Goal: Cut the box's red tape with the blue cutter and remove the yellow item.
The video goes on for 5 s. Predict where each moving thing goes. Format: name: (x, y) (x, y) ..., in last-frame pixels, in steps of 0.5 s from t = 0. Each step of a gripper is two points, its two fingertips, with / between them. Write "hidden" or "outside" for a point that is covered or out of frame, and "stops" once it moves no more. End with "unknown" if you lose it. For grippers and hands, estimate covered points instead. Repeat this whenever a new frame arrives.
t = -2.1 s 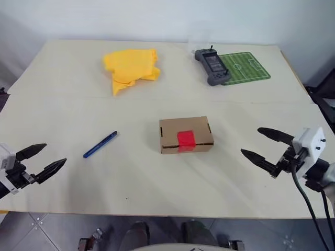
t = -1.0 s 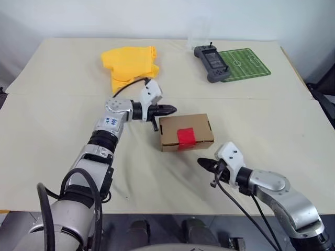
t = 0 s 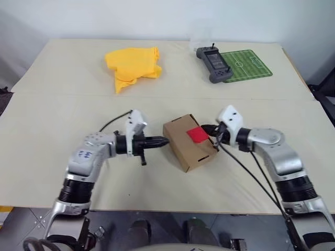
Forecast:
cardboard box with red tape: (191, 142) (186, 143) (196, 145) (189, 145) (190, 145) (192, 145) (193, 145) (191, 145) (192, 144) (197, 145) (197, 145)
blue cutter: hidden (98, 149) (109, 144) (101, 149) (102, 147) (106, 146) (117, 154) (154, 184) (173, 182) (184, 188) (186, 191)
left gripper: (170, 140)/(170, 142) (72, 143)/(82, 152) (57, 145)/(73, 158) (85, 136)/(100, 149) (92, 145)/(103, 155) (97, 149)/(103, 154) (111, 158)/(112, 161) (145, 182)/(144, 188) (165, 181)/(165, 186) (173, 186)/(172, 191) (174, 189)/(173, 193)
right gripper: (201, 126)/(200, 128) (225, 124)/(220, 146) (227, 124)/(223, 158) (228, 126)/(223, 161) (227, 127)/(220, 162) (228, 126)/(220, 160) (226, 131)/(219, 164) (219, 156)/(217, 186) (209, 180)/(207, 190) (198, 188)/(198, 190) (199, 191)/(199, 193)

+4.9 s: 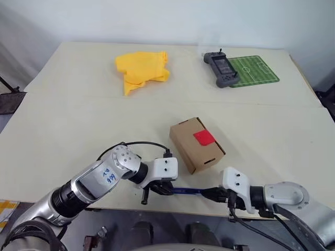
blue cutter: (186, 191) (187, 190) (188, 191) (188, 192) (194, 189) (207, 177) (211, 173) (212, 170) (212, 170) (219, 165) (247, 151)
left gripper: (174, 189)/(173, 193) (174, 189)/(174, 193) (174, 189)/(174, 193) (175, 189)/(175, 194) (180, 185)/(179, 190) (193, 170)/(191, 176) (197, 166)/(195, 172) (199, 164)/(196, 170) (199, 163)/(197, 170) (193, 150)/(191, 166) (165, 124)/(166, 138)
right gripper: (201, 191)/(201, 193) (191, 190)/(191, 193) (185, 190)/(185, 192) (185, 192)/(185, 195) (201, 189)/(200, 198) (219, 169)/(213, 183) (214, 166)/(207, 178) (207, 166)/(202, 173) (204, 166)/(201, 171) (214, 163)/(212, 168) (249, 150)/(247, 155)

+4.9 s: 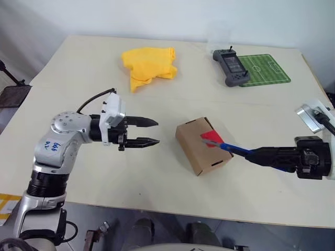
cardboard box with red tape: (204, 146) (199, 145) (201, 145) (199, 144) (196, 144) (195, 143) stops
blue cutter: (245, 154) (257, 138) (243, 134) (237, 124) (236, 126) (231, 124) (227, 129) (226, 126) (222, 128) stops
left gripper: (159, 124)/(160, 141) (188, 123)/(188, 125) (191, 131)/(191, 133) (193, 134)/(192, 135) stops
right gripper: (247, 153)/(245, 158) (257, 137)/(255, 141) (241, 133)/(240, 137) (234, 123)/(232, 126) (231, 125)/(230, 129) (227, 123)/(226, 126) (223, 128)/(222, 131) (222, 125)/(221, 128) (218, 128)/(217, 131) (219, 129)/(218, 132) (221, 130)/(220, 133)

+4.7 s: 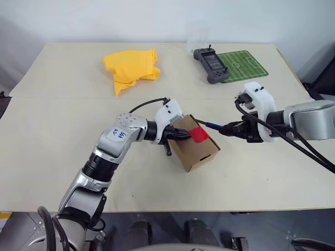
blue cutter: (222, 129) (224, 130) (227, 132) (230, 135) (230, 135) (221, 125) (220, 125) (219, 125) (219, 129) (221, 133) (225, 135)
right gripper: (220, 129)/(219, 132) (222, 130)/(221, 133) (224, 132)/(223, 135) (227, 134)/(226, 138) (226, 134)/(225, 137) (218, 126)/(217, 129) (217, 125)/(216, 128) (216, 125)/(215, 128) (216, 129)/(215, 132) (217, 132)/(216, 136) (222, 134)/(221, 138)

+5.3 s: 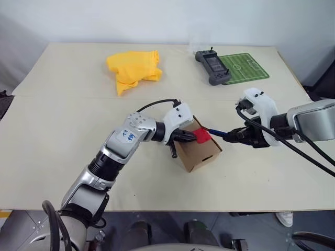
cardboard box with red tape: (195, 144) (195, 144) (195, 145) (195, 146) (194, 147) (193, 147) (192, 146) (190, 146) (191, 146) (189, 146) (186, 151)
blue cutter: (228, 136) (228, 136) (230, 143) (233, 150) (238, 153) (244, 136) (254, 137) (264, 143) (251, 150) (243, 151) (242, 151)
left gripper: (197, 137)/(197, 139) (197, 137)/(196, 139) (197, 139)/(196, 141) (196, 140)/(196, 143) (195, 141)/(195, 143) (194, 141)/(193, 143) (176, 145)/(176, 147) (154, 150)/(154, 152) (156, 152)/(156, 154) (169, 150)/(169, 151) (168, 154)/(168, 155)
right gripper: (224, 136)/(222, 139) (224, 136)/(222, 140) (226, 144)/(225, 147) (229, 151)/(228, 155) (234, 154)/(233, 158) (241, 137)/(239, 141) (258, 132)/(251, 137) (278, 130)/(265, 136) (242, 147)/(239, 150) (215, 150)/(215, 151) (205, 161)/(205, 162)

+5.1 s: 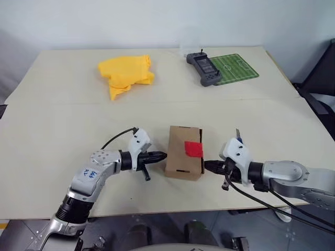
cardboard box with red tape: (185, 153) (189, 155) (192, 155) (192, 155) (192, 155) (192, 155) (194, 155) (193, 155) (193, 155) (194, 155) (197, 155)
left gripper: (167, 155)/(167, 156) (170, 159)/(170, 161) (162, 145)/(162, 147) (184, 147)/(184, 149) (182, 145)/(182, 147) (184, 148)/(184, 149) (190, 150)/(190, 151) (192, 150)/(191, 152) stops
right gripper: (204, 164)/(204, 165) (207, 157)/(207, 159) (231, 135)/(221, 150) (240, 102)/(226, 108) (230, 115)/(218, 123) (229, 140)/(216, 149) (226, 146)/(212, 152) (224, 145)/(209, 152) (224, 145)/(208, 152) (226, 146)/(209, 153) (230, 143)/(212, 151)

